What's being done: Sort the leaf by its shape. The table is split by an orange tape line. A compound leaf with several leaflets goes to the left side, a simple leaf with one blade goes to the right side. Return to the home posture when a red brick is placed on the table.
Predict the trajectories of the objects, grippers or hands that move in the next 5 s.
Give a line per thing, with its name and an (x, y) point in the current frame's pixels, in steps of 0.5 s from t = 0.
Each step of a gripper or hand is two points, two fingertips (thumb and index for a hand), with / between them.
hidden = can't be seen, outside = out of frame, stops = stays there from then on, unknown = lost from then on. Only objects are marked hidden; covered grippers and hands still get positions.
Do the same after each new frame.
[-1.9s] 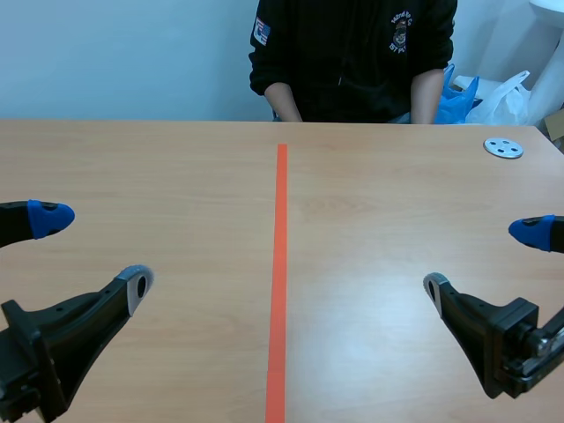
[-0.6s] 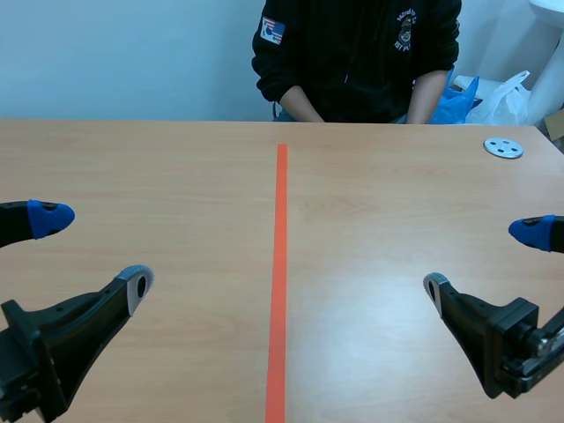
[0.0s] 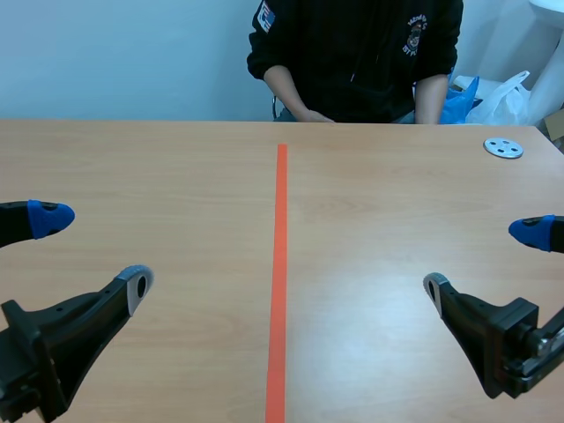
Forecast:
large white card with lacy branching leaf: hidden (280, 107) (278, 224) (278, 254) (278, 254) (278, 254) (278, 254) (274, 253) (270, 252) (273, 219) (437, 155)
human hand on the left: (336, 123)/(331, 135) (295, 112)/(277, 135) (303, 231)/(265, 244) (320, 206)/(254, 219) outside outside outside outside outside outside outside
robot's right gripper: (434, 285)/(511, 237) (434, 285)/(511, 237) (434, 285)/(511, 237) (434, 285)/(511, 237) (434, 286)/(511, 238) (391, 252)/(462, 205) (310, 258)/(367, 222) (241, 277)/(288, 242) (263, 267)/(269, 261) (272, 231)/(276, 228) (424, 162)/(429, 160)

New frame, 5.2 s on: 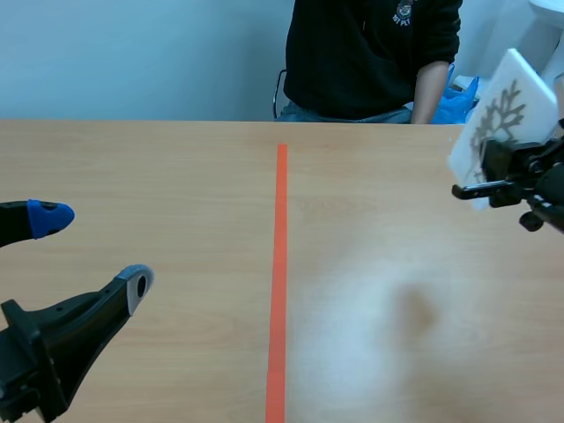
large white card with lacy branching leaf: (502, 129) (498, 178) (480, 195) (481, 201) stops
white card with fern leaf: hidden hidden hidden hidden hidden (357, 134) (357, 122) (317, 145) (276, 226) (277, 255) (277, 255)
human hand on the left: outside outside (330, 112)/(332, 124) (316, 124)/(309, 137) (318, 124)/(312, 137) (335, 123)/(328, 137) (350, 120)/(344, 132) (333, 155)/(311, 170) (304, 230)/(260, 244) (317, 205)/(251, 213) (321, 159)/(260, 169)
robot's right gripper: (486, 147)/(492, 146) (488, 179)/(493, 179) (470, 199)/(477, 200) (455, 192)/(494, 194) (520, 114)/outside (455, 213)/(535, 179) (439, 253)/(514, 209) (439, 252)/(514, 207) (439, 252)/(514, 207) (422, 245)/(496, 197) (365, 265)/(425, 224)

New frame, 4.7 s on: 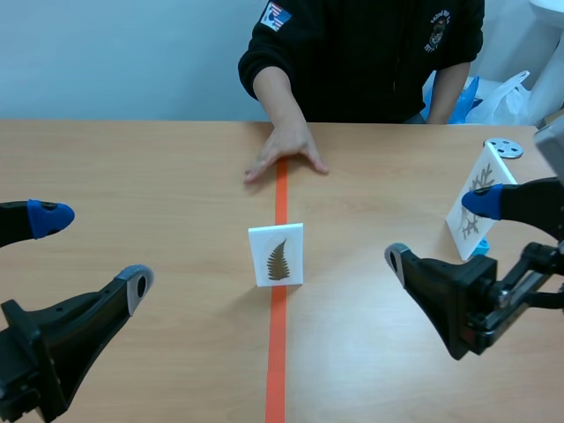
white card with fern leaf: (277, 255) (277, 255) (277, 255) (273, 256) (271, 247) (350, 194) (414, 202) (469, 229) (473, 239) (473, 251) (473, 254)
human hand on the left: (327, 172)/(247, 181) (318, 151)/(268, 160) (309, 131)/(289, 140) (299, 115)/(292, 124) (303, 114)/(296, 122) (305, 115)/(296, 123) (304, 117)/(295, 124) (303, 119)/(294, 125) (336, 123)/(328, 133) (390, 124)/(382, 135) outside
human hand on the right: outside outside (447, 128)/(457, 130) outside outside outside outside outside (501, 131)/(520, 127) (462, 127)/(483, 127) (427, 125)/(439, 130)
robot's right gripper: (394, 257)/(463, 208) (333, 270)/(390, 233) (247, 268)/(300, 232) (261, 270)/(278, 256) (268, 262)/(271, 259) (329, 191)/(333, 188) (438, 229)/(442, 229) (460, 235)/(464, 235) (465, 244)/(470, 244) (455, 237)/(483, 237) (507, 134)/(545, 129)

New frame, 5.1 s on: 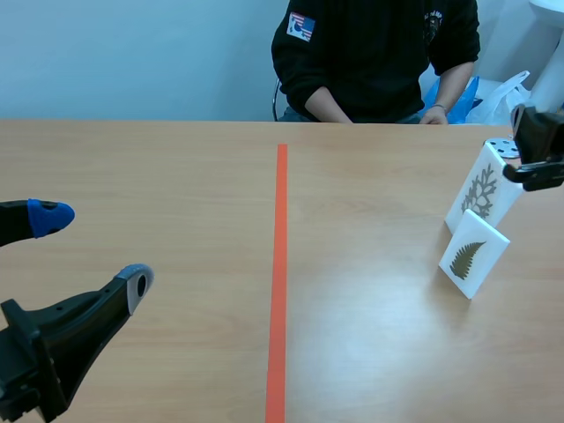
white card with maple leaf: hidden hidden (372, 120) (313, 164) (270, 273) (272, 275) (274, 278) (276, 279) (278, 280) (279, 280) (274, 277)
human hand on the left: outside outside (360, 115)/(357, 133) (314, 163)/(297, 187) (297, 258)/(260, 266) (303, 202)/(276, 213) (308, 147)/(293, 160) (318, 124)/(308, 136) (331, 123)/(321, 130) (337, 123)/(327, 128) (338, 122)/(327, 127)
human hand on the right: (420, 124)/(431, 131) (417, 124)/(428, 131) (428, 128)/(436, 137) outside outside outside outside outside (343, 119)/(352, 125) stops
robot's left gripper: (63, 215)/(135, 264) (64, 216)/(135, 265) (63, 216)/(135, 264) (63, 217)/(135, 265) (68, 229)/(138, 279) (115, 222)/(174, 277) (192, 243)/(239, 290) (256, 243)/(296, 294) (290, 269)/(324, 314) (289, 266)/(313, 296) (278, 276)/(279, 277)
robot's right gripper: (516, 114)/outside (453, 209)/(527, 177) (444, 242)/(519, 209) (445, 236)/(521, 203) (445, 236)/(521, 203) (446, 236)/(522, 203) (455, 233)/(536, 202) (454, 238)/(537, 204) (454, 236)/(538, 207) stops

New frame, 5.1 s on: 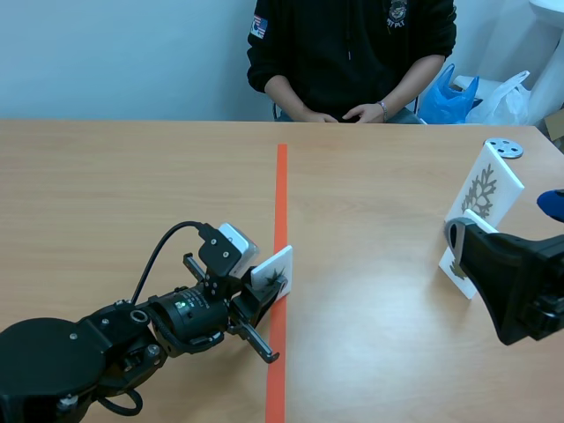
white card with maple leaf: (272, 277) (228, 181) (119, 150) (62, 176) (60, 223) (78, 237) stops
white card with round leaf: hidden hidden hidden hidden hidden hidden hidden hidden hidden (306, 172) (278, 277)
human hand on the left: (338, 122)/(327, 127) (337, 122)/(327, 127) (337, 122)/(327, 127) (337, 122)/(327, 127) (337, 122)/(327, 127) (337, 122)/(327, 127) (336, 122)/(326, 128) (333, 123)/(324, 129) (328, 129)/(317, 141) (309, 171)/(288, 194) (304, 261)/(255, 270)
robot's left gripper: (276, 273)/(277, 274) (227, 176)/(228, 177) (92, 137)/(94, 137) (64, 186)/(66, 186) (55, 232)/(57, 232) (64, 236)/(92, 234) (3, 151)/(74, 150) (35, 100)/(109, 117) (116, 196)/(186, 225) (117, 189)/(189, 211) (117, 189)/(189, 211)

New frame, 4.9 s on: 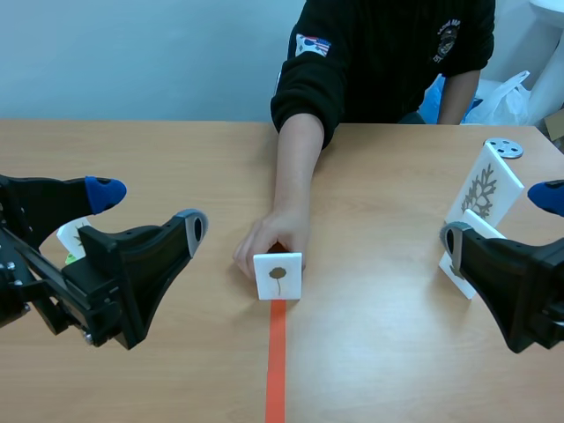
white card with round leaf: (278, 277) (278, 277) (278, 277) (278, 277) (278, 277) (278, 277) (279, 279) (281, 281) (283, 284) (272, 252) (239, 239)
human hand on the left: (302, 265)/(261, 277) (311, 242)/(232, 245) (309, 157)/(279, 166) (305, 125)/(295, 139) (307, 125)/(297, 141) (308, 125)/(298, 141) (309, 124)/(300, 139) (311, 123)/(302, 136) (313, 123)/(305, 134) (325, 126)/(316, 141) outside
human hand on the right: outside outside outside (499, 71)/(506, 63) outside outside outside outside (467, 98)/(469, 91) (500, 124)/(526, 118) outside
robot's left gripper: (117, 189)/(189, 211) (129, 195)/(199, 229) (156, 191)/(227, 234) (181, 243)/(234, 285) (205, 232)/(254, 269) (241, 249)/(281, 297) (269, 256)/(306, 305) (279, 256)/(303, 287) (291, 269)/(291, 270) (283, 221)/(283, 221) (227, 221)/(228, 221)
robot's right gripper: (450, 238)/(529, 200) (450, 238)/(529, 200) (451, 237)/(530, 200) (452, 237)/(531, 200) (455, 224)/(537, 188) (455, 222)/(537, 188) (454, 213)/(538, 180) (454, 213)/(538, 180) (454, 213)/(538, 180) (454, 212)/(538, 182) (454, 207)/(538, 178)

